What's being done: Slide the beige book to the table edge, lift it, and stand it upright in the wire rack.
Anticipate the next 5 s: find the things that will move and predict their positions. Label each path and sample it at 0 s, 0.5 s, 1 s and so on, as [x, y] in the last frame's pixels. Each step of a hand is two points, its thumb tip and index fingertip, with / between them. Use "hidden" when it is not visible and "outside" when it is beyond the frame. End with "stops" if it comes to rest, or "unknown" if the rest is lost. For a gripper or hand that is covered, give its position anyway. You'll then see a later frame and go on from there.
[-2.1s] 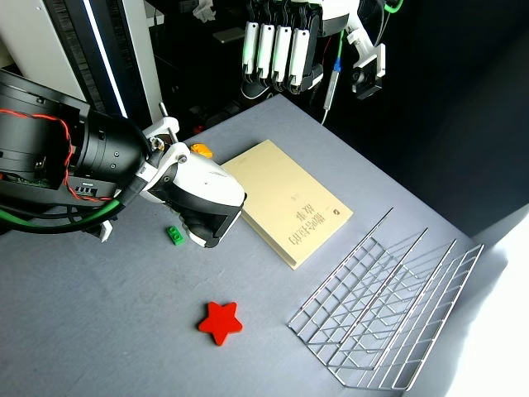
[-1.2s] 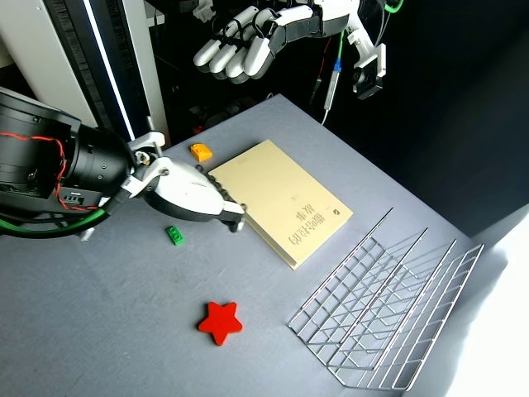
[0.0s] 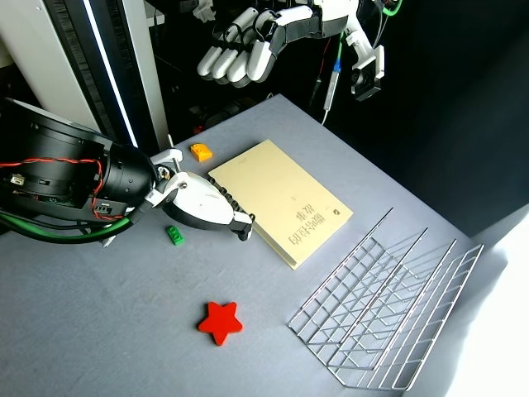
beige book: [280, 200] [280, 200] [292, 198] [292, 198] [292, 198] [293, 198] [300, 194] [307, 189] [313, 185] [318, 182] [325, 177]
left robot hand: [201, 198]/[216, 194] [211, 198]/[226, 194] [217, 193]/[232, 188] [222, 201]/[239, 196] [227, 206]/[246, 202] [236, 203]/[254, 200] [241, 197]/[258, 193] [247, 189]/[266, 185] [255, 184]/[273, 181] [260, 180]/[278, 177] [268, 175]/[285, 171]
right robot hand: [269, 62]/[256, 79] [281, 62]/[264, 79] [308, 149]/[350, 195] [352, 151]/[392, 186] [394, 152]/[429, 179] [428, 151]/[450, 176] [445, 148]/[461, 173] [441, 149]/[450, 171] [428, 140]/[435, 157] [431, 135]/[432, 153] [416, 132]/[420, 150]

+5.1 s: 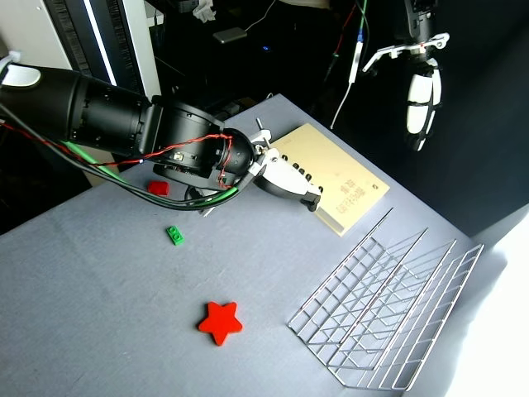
beige book: [326, 176] [331, 172] [335, 170] [336, 169] [337, 167] [340, 165] [342, 163] [344, 161] [345, 159] stops
left robot hand: [269, 174]/[287, 170] [273, 169]/[290, 165] [276, 166]/[294, 162] [280, 168]/[299, 165] [283, 166]/[302, 164] [287, 163]/[305, 160] [290, 159]/[308, 156] [292, 158]/[310, 154] [294, 155]/[311, 152] [296, 152]/[313, 149] [298, 150]/[315, 146]
right robot hand: [413, 131]/[417, 150] [405, 133]/[413, 153] [395, 132]/[415, 152] [390, 134]/[414, 155] [393, 135]/[417, 155] stops

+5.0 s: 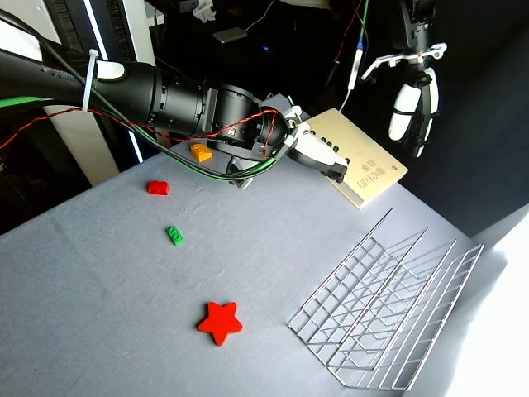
beige book: [348, 156] [348, 156] [349, 155] [349, 155] [349, 155] [349, 155] [349, 155] [349, 155] [353, 153] [367, 148] [402, 145]
left robot hand: [298, 150]/[315, 146] [297, 152]/[315, 148] [297, 154]/[314, 150] [297, 156]/[314, 152] [269, 164]/[288, 161] [239, 173]/[265, 172] [223, 172]/[255, 170] [186, 170]/[222, 170] [179, 165]/[220, 165] [170, 169]/[215, 171] [166, 171]/[213, 173]
right robot hand: [395, 138]/[417, 156] [395, 138]/[416, 156] [394, 139]/[415, 156] [393, 139]/[415, 156] [396, 141]/[412, 157] [389, 154]/[401, 164] [383, 160]/[394, 165] [379, 158]/[387, 163] [382, 158]/[391, 164] [393, 151]/[404, 158] [425, 136]/[438, 146]

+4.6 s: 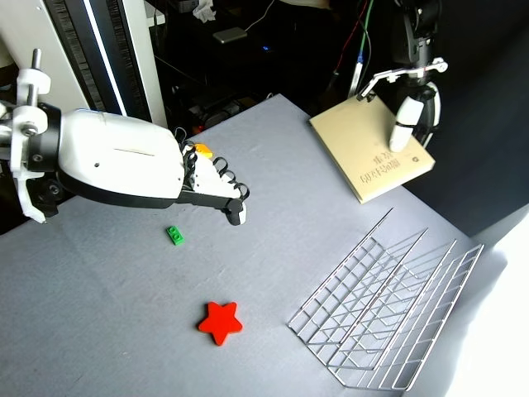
beige book: [370, 147] [410, 144] [449, 140] [487, 127] [502, 131] [495, 141] [482, 152] [471, 164] [466, 182] [464, 204] [456, 220]
left robot hand: [168, 170]/[214, 172] [166, 172]/[212, 174] [164, 173]/[210, 175] [164, 174]/[211, 176] [164, 173]/[210, 176] [165, 200]/[216, 213] [168, 234]/[223, 260] [172, 257]/[231, 302] [183, 259]/[240, 342] [172, 301]/[216, 391] [171, 300]/[217, 395]
right robot hand: [396, 149]/[407, 157] [432, 133]/[446, 143] [468, 117]/[485, 129] [518, 79]/[522, 103] [527, 66]/[527, 102] [527, 66]/[527, 108] [527, 69]/[527, 115] [527, 74]/[527, 123] [527, 92]/[527, 141] [520, 125]/[527, 167] [510, 149]/[524, 187]

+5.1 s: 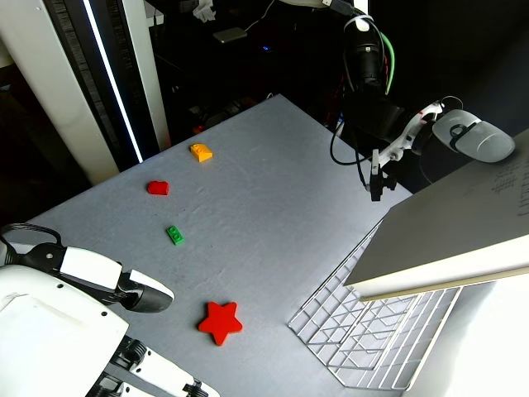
beige book: [455, 222] [451, 227] [447, 231] [450, 234] [453, 234] [455, 233] [458, 231] [459, 226] [452, 231] [448, 242] [451, 240]
left robot hand: [172, 299]/[218, 395] [175, 296]/[221, 394] [178, 294]/[224, 391] [181, 293]/[227, 390] [182, 292]/[228, 390] [183, 292]/[229, 390] [183, 292]/[230, 390] [183, 293]/[231, 391] stops
right robot hand: [508, 153]/[522, 190] [496, 164]/[513, 197] [484, 175]/[503, 205] [487, 179]/[506, 208] [490, 179]/[509, 209] [493, 176]/[511, 207] [495, 171]/[512, 204] [494, 163]/[511, 198] [483, 174]/[502, 205] [479, 189]/[498, 217] [482, 184]/[500, 214]

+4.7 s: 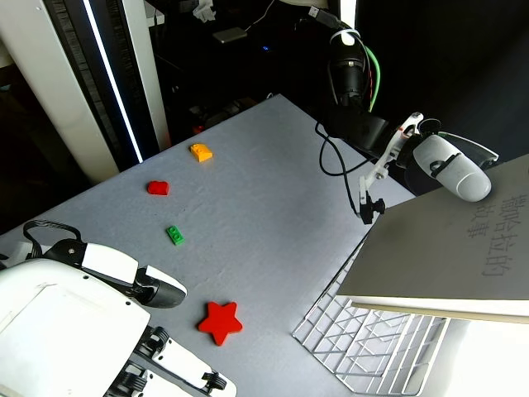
beige book: [448, 246] [452, 236] [457, 227] [450, 214] [449, 221] [441, 204] [418, 209] [395, 213] [395, 233] [428, 260] [448, 253]
wire rack: [392, 313] [393, 314] [394, 314] [394, 314] [394, 314] [394, 314] [391, 312] [388, 309] [387, 308] [396, 312] [406, 317]
right robot hand: [482, 193]/[499, 220] [483, 178]/[501, 209] [484, 163]/[502, 199] [449, 160]/[479, 194] [446, 174]/[475, 207] [431, 156]/[459, 193] [406, 167]/[434, 209] [382, 178]/[409, 226] [384, 197]/[412, 241] [425, 218]/[450, 246] [452, 214]/[470, 237]

